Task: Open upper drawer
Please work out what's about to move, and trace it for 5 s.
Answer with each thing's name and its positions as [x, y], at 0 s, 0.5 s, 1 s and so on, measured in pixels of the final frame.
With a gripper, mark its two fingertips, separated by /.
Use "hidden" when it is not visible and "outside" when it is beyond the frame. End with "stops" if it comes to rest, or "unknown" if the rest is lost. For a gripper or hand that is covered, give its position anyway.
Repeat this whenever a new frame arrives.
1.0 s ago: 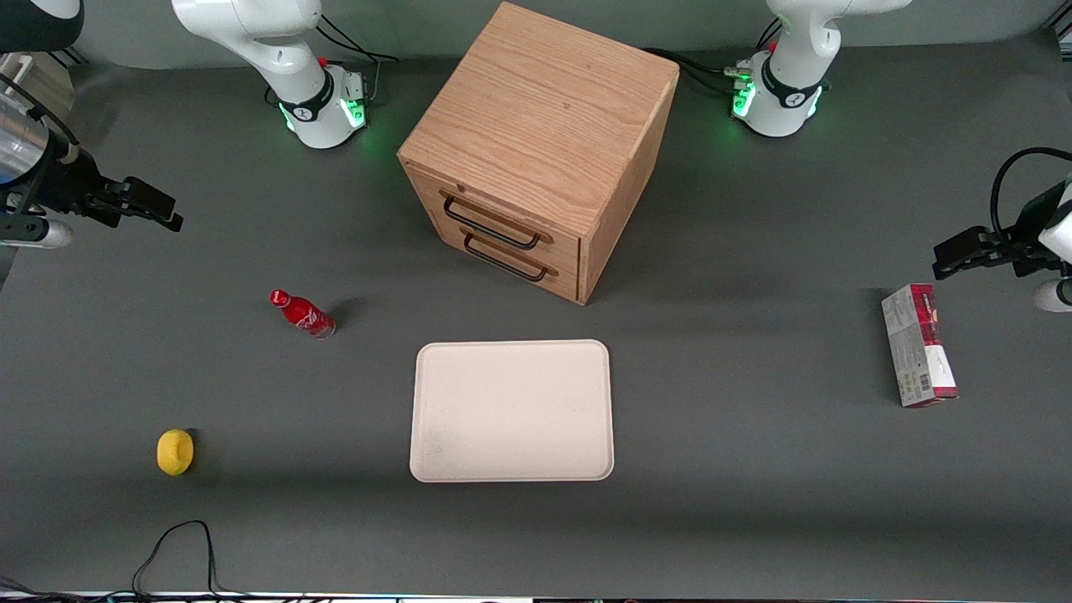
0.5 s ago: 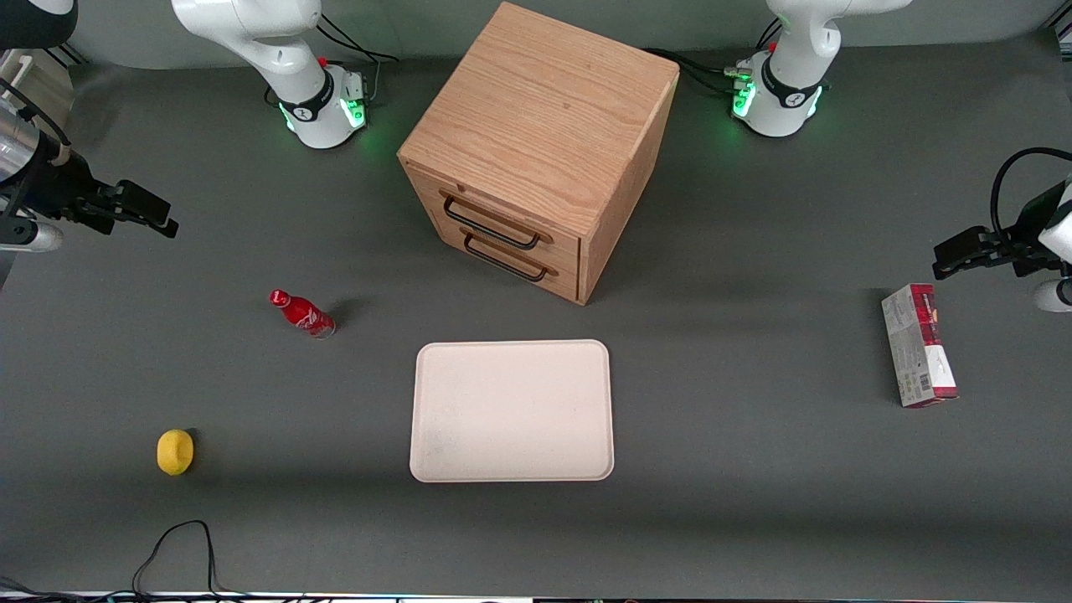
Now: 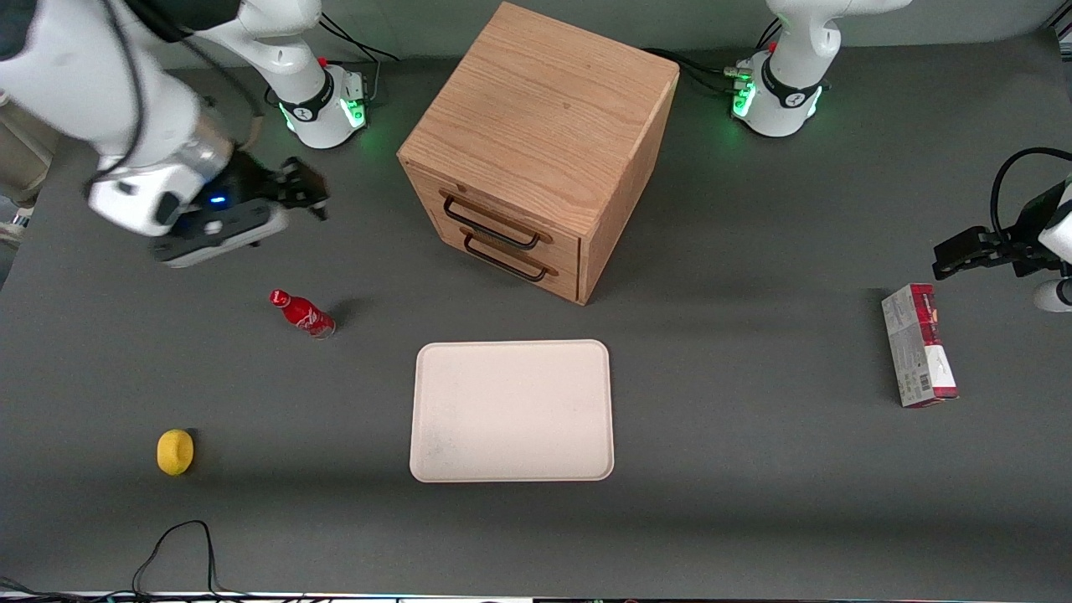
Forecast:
wooden upper drawer with black handle: [524, 159] [524, 159] [524, 159] [524, 159] [524, 159] [524, 159] [515, 177] [499, 204] [481, 239] [466, 267] [466, 268]
gripper: [261, 239]/[323, 214] [373, 196]/[424, 154] [419, 221]/[459, 176] [447, 248]/[481, 204] [454, 259]/[486, 217] [456, 272]/[487, 230] [449, 287]/[481, 246] [426, 321]/[458, 279] [402, 357]/[437, 316] [376, 384]/[415, 344] [351, 375]/[393, 333]

